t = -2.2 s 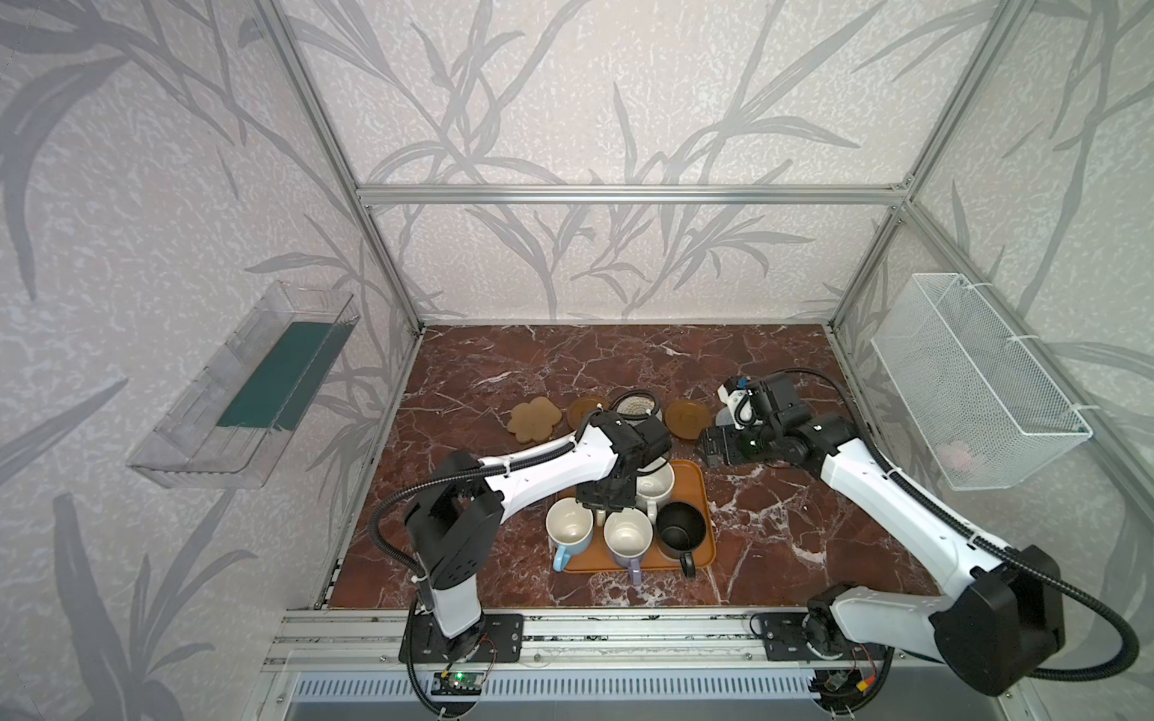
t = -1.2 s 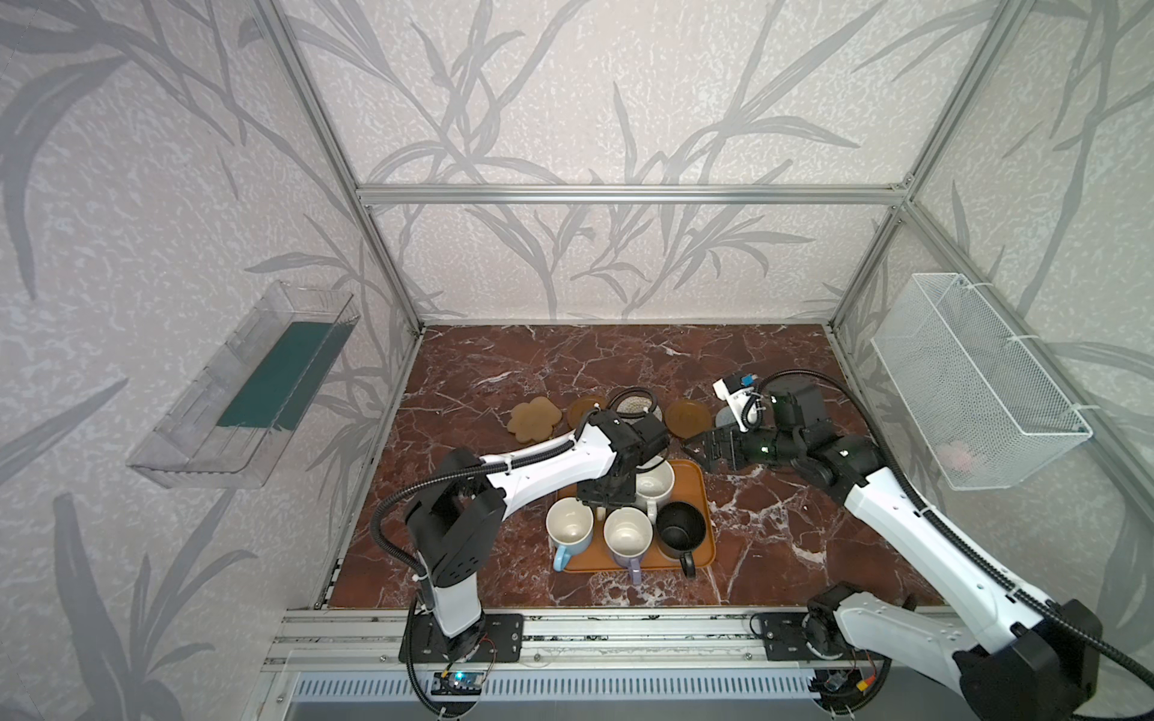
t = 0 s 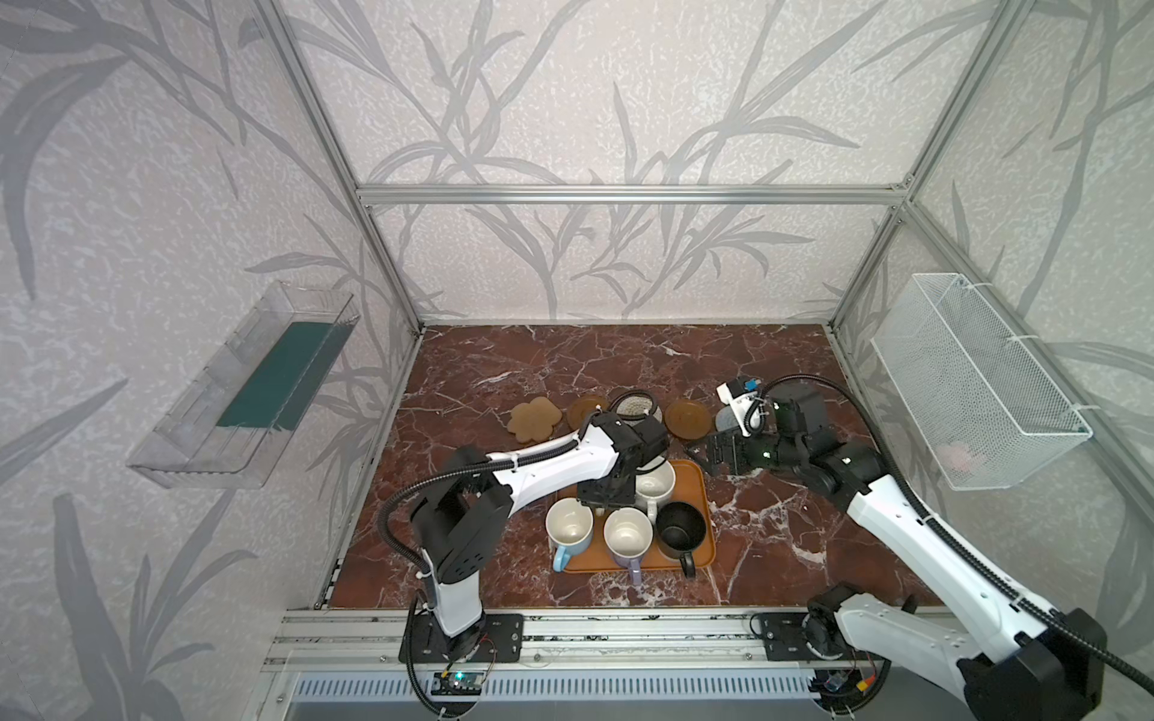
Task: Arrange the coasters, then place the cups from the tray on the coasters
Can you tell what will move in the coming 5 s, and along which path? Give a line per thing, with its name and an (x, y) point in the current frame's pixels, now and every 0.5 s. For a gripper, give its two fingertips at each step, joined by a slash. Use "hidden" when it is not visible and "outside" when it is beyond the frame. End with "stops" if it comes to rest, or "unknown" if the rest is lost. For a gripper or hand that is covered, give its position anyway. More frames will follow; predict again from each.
robot's left gripper: (596, 502)/(604, 503) (597, 493)/(605, 494) (597, 491)/(604, 492) (597, 495)/(605, 496) (597, 500)/(606, 501) (598, 500)/(612, 502) (597, 502)/(613, 504) (598, 505)/(609, 507) (598, 505)/(606, 506) (596, 493)/(604, 494) (586, 470)/(594, 471)

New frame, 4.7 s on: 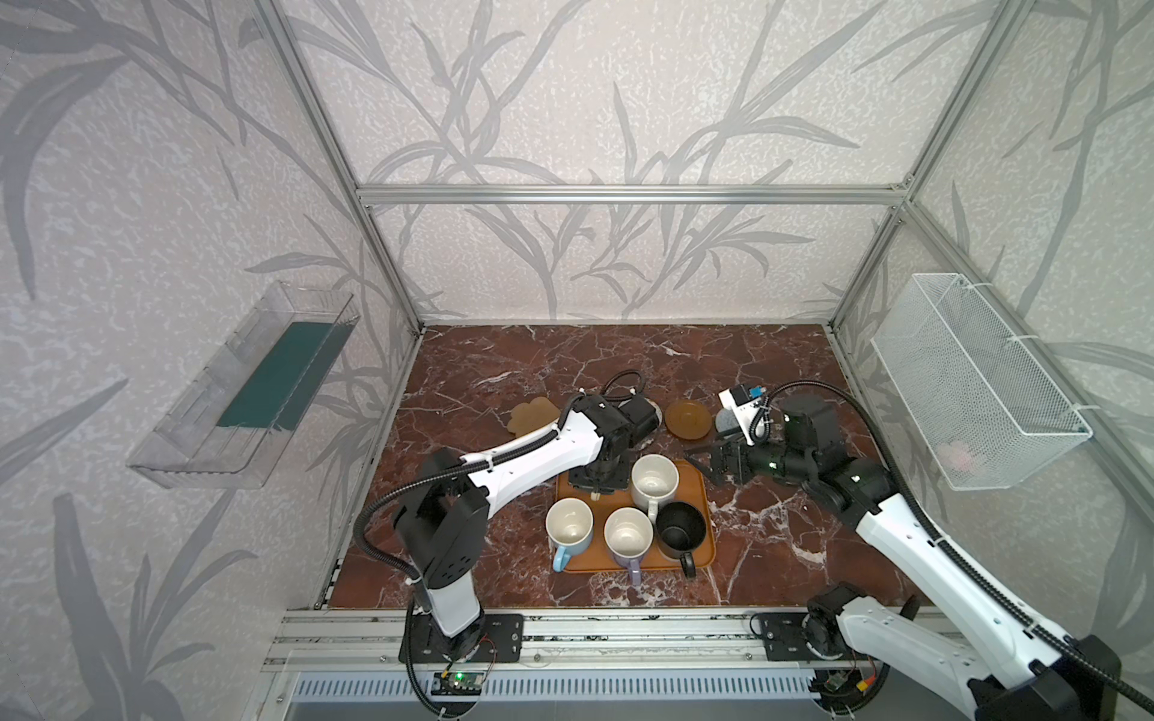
beige mug: (597, 467) hidden hidden hidden (536, 409) stops
robot's left gripper: (592, 487)/(600, 488) (577, 455)/(585, 455) (551, 423)/(559, 423) (533, 420)/(540, 420) (529, 427)/(536, 426) (530, 433)/(537, 432) (530, 433)/(537, 432) (525, 434)/(539, 432) (512, 436)/(547, 431) (504, 424)/(549, 415) (553, 445)/(590, 439)
robot's right gripper: (685, 455)/(713, 440) (649, 459)/(676, 441) (603, 436)/(629, 420) (584, 420)/(612, 409) (584, 422)/(611, 411) (584, 424)/(612, 413) (585, 427)/(613, 416) (588, 432)/(616, 421) (594, 436)/(625, 424) (625, 435)/(661, 421) (650, 488)/(675, 476)

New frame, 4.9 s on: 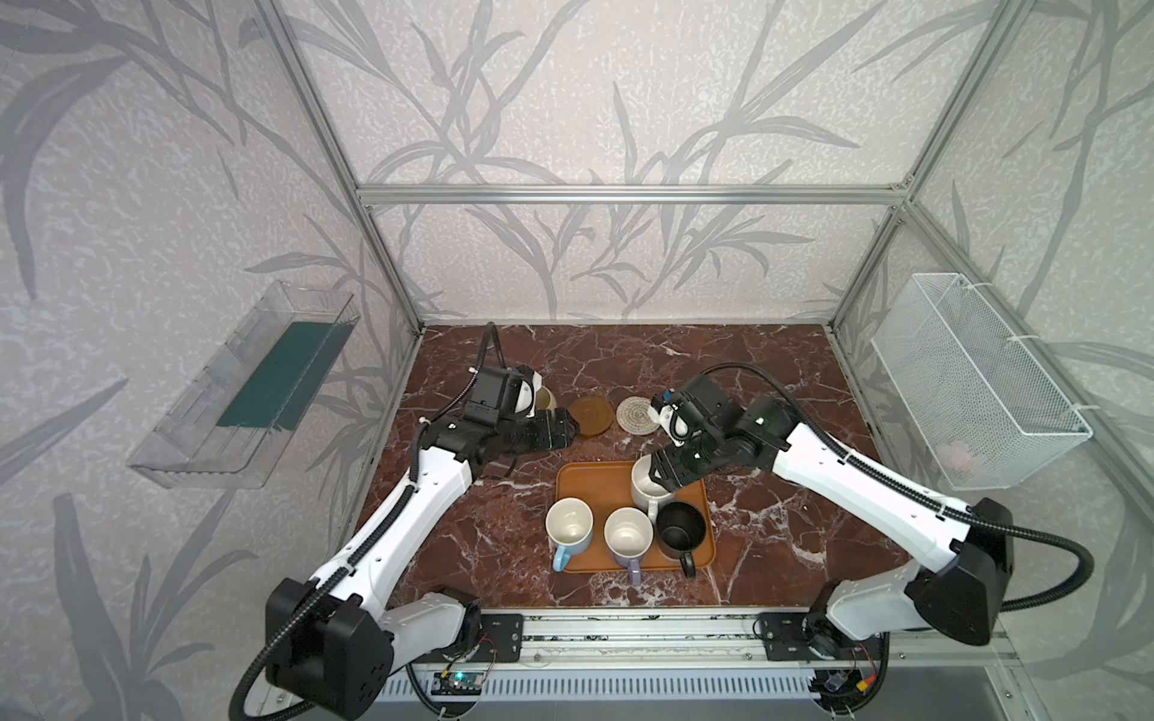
white mug: (655, 483) (655, 483) (655, 483) (654, 481) (652, 478) (650, 476) (646, 474) (641, 470) (633, 441) (606, 412) (597, 405)
robot's left gripper: (542, 436)/(580, 429) (566, 454)/(604, 449) (565, 452)/(602, 444) (559, 447)/(597, 440) (557, 448)/(596, 440) (571, 447)/(608, 440) (574, 444)/(612, 436) (568, 439)/(606, 431) (555, 432)/(593, 418) (535, 422)/(571, 402) (520, 425)/(556, 401)
robot's right gripper: (651, 478)/(677, 465) (643, 506)/(663, 497) (642, 511)/(659, 503) (647, 505)/(661, 499) (651, 504)/(664, 498) (653, 501)/(665, 496) (655, 500)/(663, 496) (654, 496)/(662, 493) (645, 467)/(654, 464) (615, 433)/(623, 432) (589, 418)/(598, 416)

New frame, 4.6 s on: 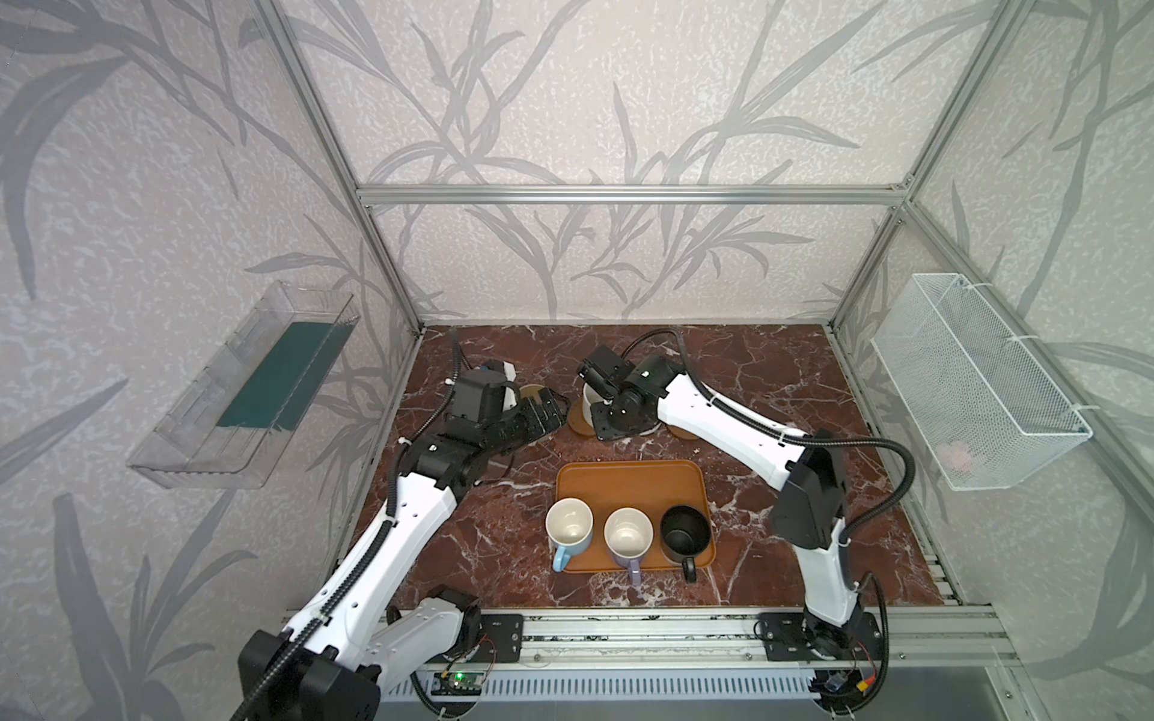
robot's left gripper: (533, 424)/(569, 402) (517, 425)/(553, 401) (518, 429)/(553, 405) (518, 431)/(554, 407) (518, 435)/(554, 411) (517, 437)/(552, 414) (508, 448)/(549, 428) (522, 487)/(572, 477) (534, 515)/(586, 511) (540, 542)/(587, 544) (548, 557)/(572, 558)
robot's right gripper: (608, 428)/(617, 426) (588, 420)/(597, 418) (589, 421)/(598, 419) (590, 425)/(598, 424) (586, 425)/(596, 424) (579, 423)/(596, 422) (582, 406)/(618, 400) (609, 421)/(655, 408) (660, 438)/(702, 426) (664, 457)/(704, 443) (661, 458)/(700, 444)

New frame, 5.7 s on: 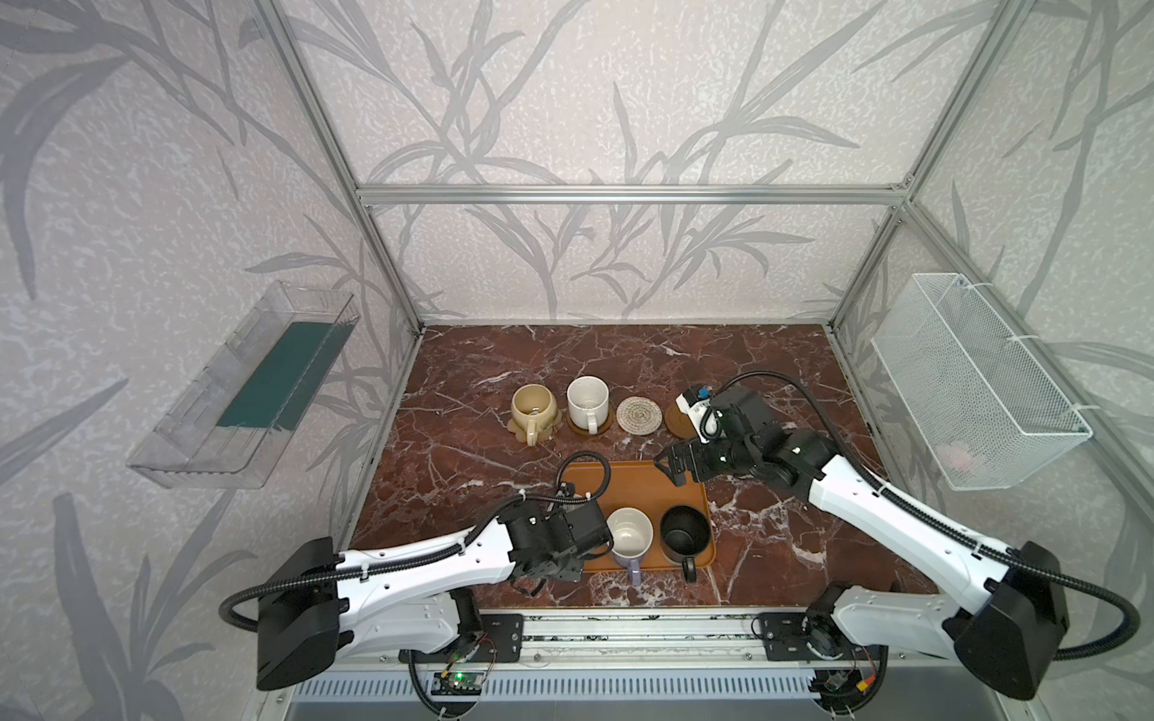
robot's left gripper: (553, 556)/(567, 558) (561, 554)/(567, 555) (561, 555)/(567, 556) (557, 553)/(564, 554) (560, 543)/(566, 544) (574, 499)/(580, 500) (595, 462)/(602, 464) (621, 438)/(627, 440) (631, 429)/(637, 430) stops
robot's right gripper: (655, 462)/(693, 448) (653, 463)/(691, 449) (651, 464)/(688, 451) (645, 467)/(680, 453) (645, 470)/(680, 456) (651, 455)/(689, 444) (674, 429)/(713, 424) (690, 420)/(729, 419) (695, 414)/(732, 416) stops

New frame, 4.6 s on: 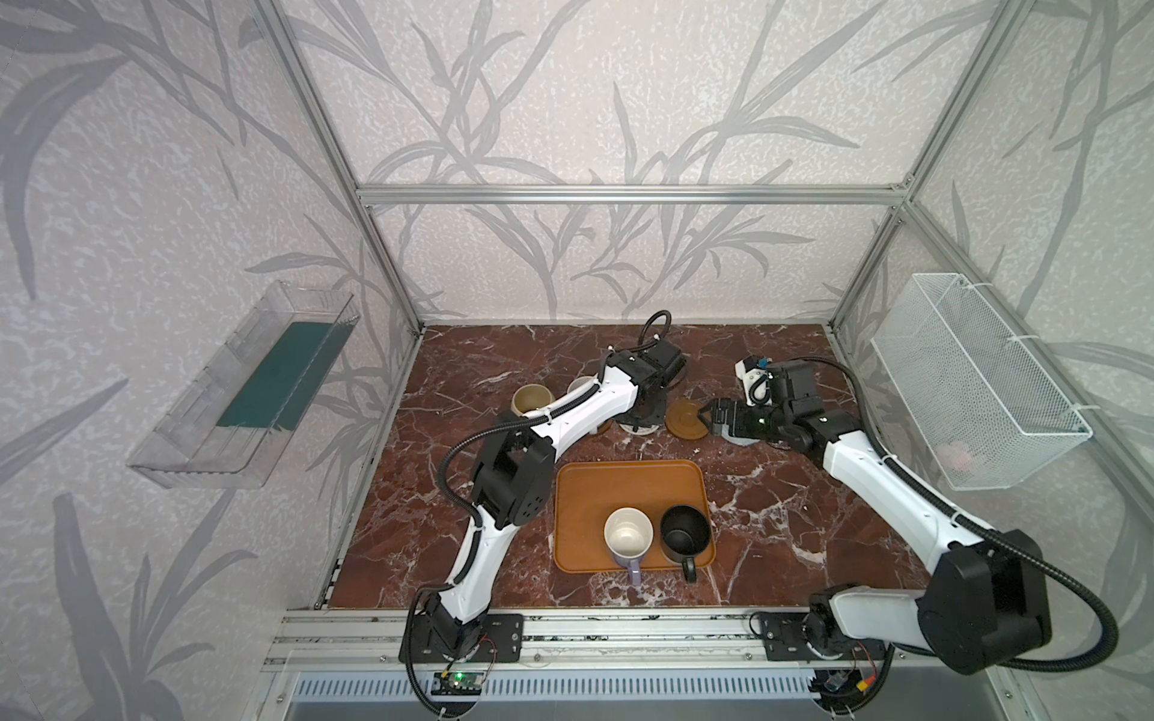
robot's left gripper: (638, 418)/(644, 419) (636, 425)/(641, 425) (636, 424)/(642, 425) (636, 425)/(642, 426) (634, 424)/(644, 425) (632, 423)/(646, 424) (630, 415)/(659, 414) (621, 405)/(663, 403) (577, 430)/(618, 427) (559, 469)/(598, 462) (541, 476)/(580, 466)
robot's right gripper: (699, 414)/(736, 419) (702, 413)/(740, 418) (704, 413)/(741, 418) (703, 413)/(740, 419) (703, 415)/(740, 420) (704, 415)/(740, 421) (703, 418)/(740, 423) (695, 439)/(729, 435) (672, 507)/(691, 490) (641, 564)/(653, 547) (633, 579)/(644, 566)

